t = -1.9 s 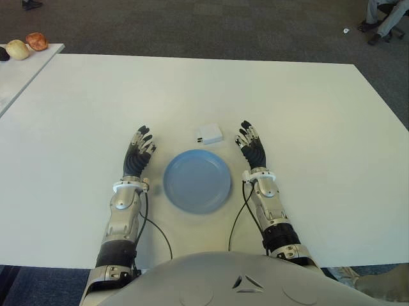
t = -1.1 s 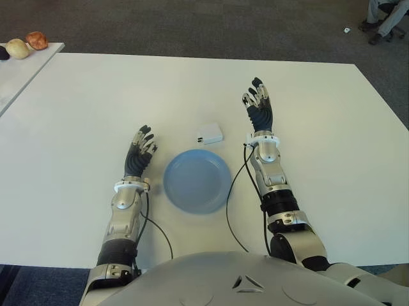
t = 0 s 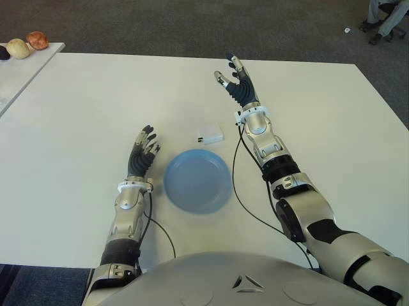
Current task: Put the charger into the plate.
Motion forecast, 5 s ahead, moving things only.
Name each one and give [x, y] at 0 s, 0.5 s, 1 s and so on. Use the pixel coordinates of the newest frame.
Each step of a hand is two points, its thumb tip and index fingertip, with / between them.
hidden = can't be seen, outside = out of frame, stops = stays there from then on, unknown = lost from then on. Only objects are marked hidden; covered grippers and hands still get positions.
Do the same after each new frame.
right robot hand: [216, 73]/[227, 54] [199, 92]/[205, 74] [197, 102]/[201, 85] [194, 108]/[198, 91] [193, 116]/[196, 100] [194, 123]/[197, 106] [199, 127]/[200, 110] [203, 131]/[204, 113] [206, 134]/[206, 116] [208, 140]/[208, 120] [209, 143]/[208, 123]

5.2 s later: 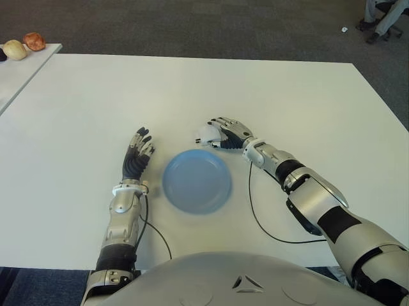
white charger: [208, 135] [208, 137] [206, 138] [206, 138] [207, 138] [208, 139] [212, 138] [215, 136] [217, 134] [223, 128] [217, 108]
right robot hand: [208, 143]/[208, 123] [207, 147]/[206, 126] [206, 149]/[204, 127] [206, 149]/[203, 128] [208, 149]/[203, 128] [210, 150]/[207, 128] [215, 151]/[213, 126] [218, 148]/[217, 124] [220, 146]/[220, 122] [225, 140]/[227, 117] [218, 121]/[223, 95]

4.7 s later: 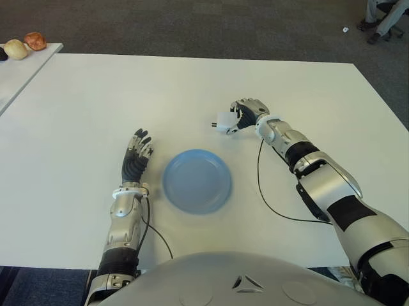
white charger: [226, 122] [211, 98] [201, 113] [192, 130] [189, 144] [189, 148] [190, 150] [187, 168] [190, 182] stops
blue plate: [197, 182] [197, 182] [197, 182] [197, 182] [197, 182] [197, 182] [197, 182] [195, 177] [192, 170] stops
right robot hand: [228, 133]/[231, 110] [212, 113]/[217, 85] [205, 130]/[205, 98] [199, 147]/[194, 112] [197, 160]/[191, 127] [196, 164]/[190, 130] [199, 164]/[191, 133] [194, 161]/[180, 121] [194, 156]/[178, 122] [194, 150]/[178, 116] [192, 107]/[194, 74]

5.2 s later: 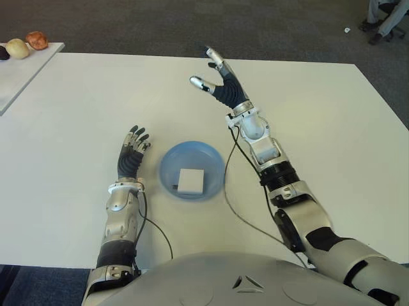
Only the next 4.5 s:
right robot hand: [190, 79]/[204, 48] [210, 85]/[230, 55] [218, 101]/[236, 77] [221, 112]/[237, 92] [223, 122]/[237, 104] [223, 125]/[236, 109] [225, 123]/[236, 109] [226, 122]/[236, 108] [226, 122]/[236, 108] [229, 129]/[238, 113]

